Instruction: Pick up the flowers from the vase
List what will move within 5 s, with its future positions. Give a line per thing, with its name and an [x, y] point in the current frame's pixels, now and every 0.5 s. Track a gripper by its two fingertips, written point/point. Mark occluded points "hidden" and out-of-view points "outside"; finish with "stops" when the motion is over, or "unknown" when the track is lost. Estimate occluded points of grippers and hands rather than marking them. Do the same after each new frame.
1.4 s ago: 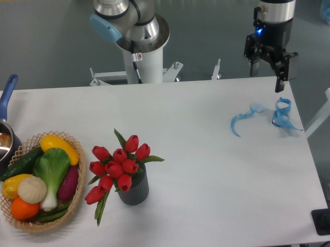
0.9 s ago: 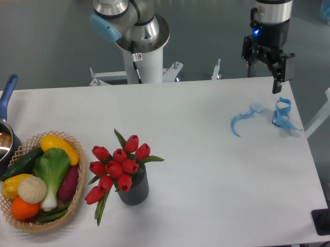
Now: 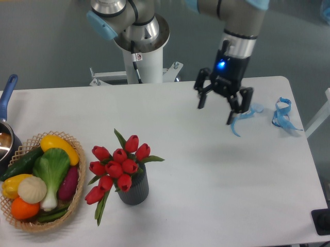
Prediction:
red tulip bouquet: [119, 169] [119, 169] [119, 169] [119, 169] [119, 169] [118, 169] [120, 171] [117, 159] [120, 140] [165, 126] [221, 126]
gripper: [230, 122]/[203, 108] [182, 139]/[156, 120] [153, 158]/[128, 136] [150, 175]/[126, 152] [140, 180]/[118, 156] [130, 180]/[116, 164] [128, 177]/[121, 169] [122, 167]/[113, 159] [121, 152]/[110, 144] [167, 135]/[153, 127] [229, 140]/[214, 134]

